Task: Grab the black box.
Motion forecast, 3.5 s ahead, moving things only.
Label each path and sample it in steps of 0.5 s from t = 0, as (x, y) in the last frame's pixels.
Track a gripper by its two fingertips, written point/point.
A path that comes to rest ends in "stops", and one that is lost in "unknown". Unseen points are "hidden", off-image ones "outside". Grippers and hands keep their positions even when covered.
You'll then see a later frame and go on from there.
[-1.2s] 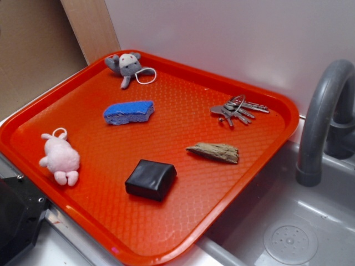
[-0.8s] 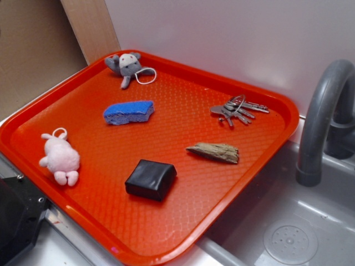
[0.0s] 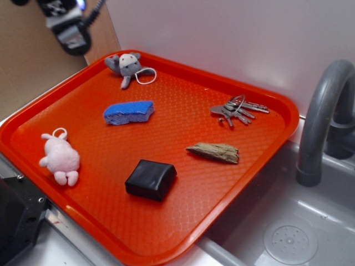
black box: (151, 180) (151, 180) (151, 180) (151, 180) (152, 182) (140, 167) (106, 112) (67, 30)
robot gripper: (77, 48)/(83, 8) (109, 115)/(138, 73) (126, 169)/(157, 124) (133, 198)/(163, 153) (139, 204)/(164, 166) (132, 190)/(151, 156) (109, 132)/(110, 102) (90, 44)/(62, 25)

